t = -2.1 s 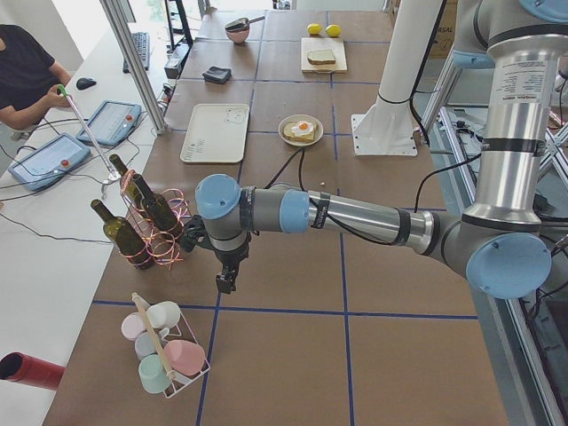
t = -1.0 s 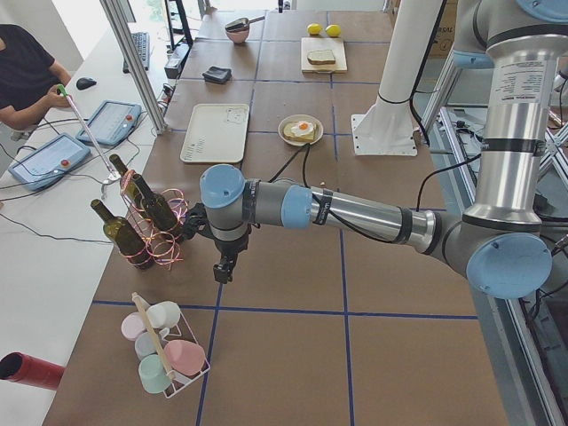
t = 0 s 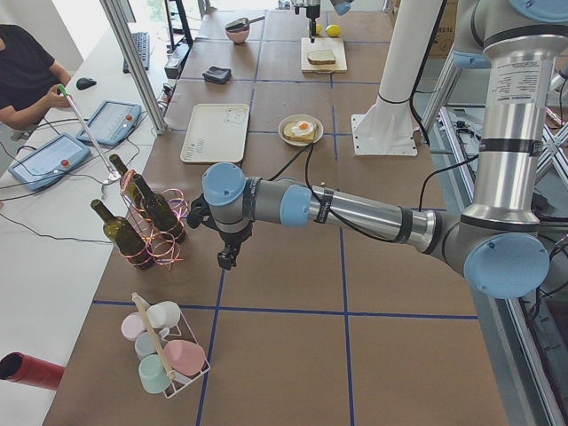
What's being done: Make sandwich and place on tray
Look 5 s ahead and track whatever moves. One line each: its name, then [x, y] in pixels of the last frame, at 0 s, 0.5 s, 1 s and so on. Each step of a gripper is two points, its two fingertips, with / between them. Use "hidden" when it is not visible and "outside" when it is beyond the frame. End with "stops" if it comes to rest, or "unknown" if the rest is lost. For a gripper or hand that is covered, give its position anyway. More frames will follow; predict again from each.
plain bread slice: [321, 57] [321, 57] [321, 57] [319, 57] [316, 58] [312, 58] [308, 74] [304, 94] [299, 115] [301, 120] [300, 124]
robot's left gripper: [233, 264]/[248, 236] [233, 264]/[248, 236] [233, 264]/[248, 236] [233, 262]/[248, 235] [233, 258]/[248, 231] [233, 256]/[248, 228] [233, 255]/[248, 228] [233, 255]/[248, 228] [233, 255]/[248, 228] [233, 253]/[248, 226] [234, 250]/[249, 223]
robot's right gripper: [315, 48]/[313, 44] [319, 57]/[319, 52] [320, 58]/[320, 55] [321, 59]/[321, 57] [321, 57]/[321, 57] [317, 54]/[317, 54] [299, 60]/[299, 60] [293, 84]/[293, 84] [301, 108]/[301, 108] [303, 114]/[303, 114] [302, 117]/[303, 117]

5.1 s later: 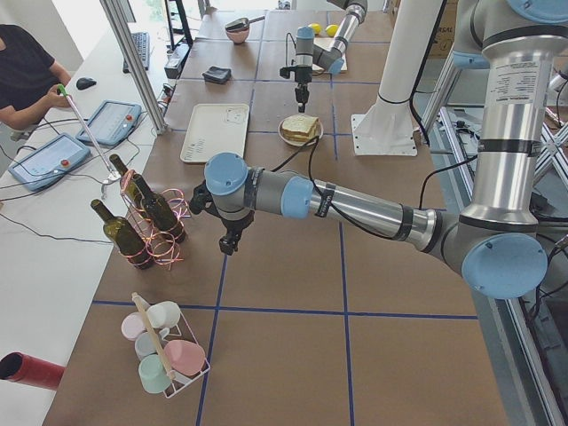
plain bread slice: [300, 125] [300, 125] [300, 125] [300, 125] [300, 125] [299, 124] [295, 120] [290, 116] [278, 114] [245, 116] [216, 119]
round cream plate: [301, 130] [301, 130] [301, 130] [301, 130] [301, 130] [300, 129] [295, 125] [291, 121] [279, 119] [248, 121] [220, 123]
bread slice with fried egg: [300, 130] [300, 130] [300, 130] [300, 130] [300, 130] [299, 129] [295, 125] [291, 121] [279, 119] [248, 122] [219, 124]
robot's left gripper: [235, 248]/[250, 220] [254, 215]/[264, 189] [284, 170]/[288, 148] [307, 150]/[307, 134] [306, 150]/[306, 140] [303, 151]/[302, 142] [300, 149]/[300, 145] [299, 140]/[299, 139] [291, 125]/[290, 124] [259, 127]/[258, 126] [239, 134]/[238, 133]
robot's right gripper: [302, 117]/[303, 117] [288, 94]/[295, 95] [277, 61]/[285, 62] [281, 50]/[286, 50] [283, 49]/[288, 49] [284, 50]/[288, 49] [284, 50]/[289, 49] [284, 50]/[289, 49] [285, 50]/[290, 49] [287, 45]/[292, 45] [289, 42]/[293, 42]

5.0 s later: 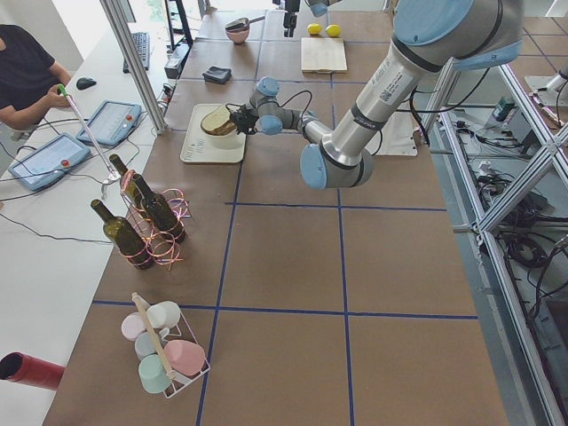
robot's left gripper: [239, 134]/[238, 133] [239, 135]/[235, 131] [250, 140]/[244, 132] [266, 145]/[263, 136] [256, 181]/[258, 171] [224, 240]/[232, 229] [253, 276]/[261, 256] [265, 274]/[274, 245] [260, 269]/[270, 239] [259, 281]/[269, 251] [261, 295]/[269, 264]
robot's right gripper: [289, 42]/[293, 42] [289, 42]/[293, 42] [288, 41]/[293, 41] [287, 38]/[291, 38] [286, 33]/[288, 30] [282, 22]/[282, 18] [284, 14]/[284, 9] stops

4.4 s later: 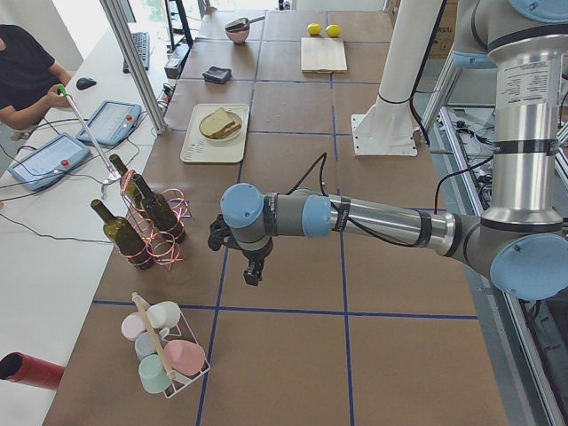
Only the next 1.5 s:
robot's left gripper: [258, 278]/[268, 248] [260, 292]/[268, 262] [261, 303]/[267, 271] [262, 307]/[267, 274]

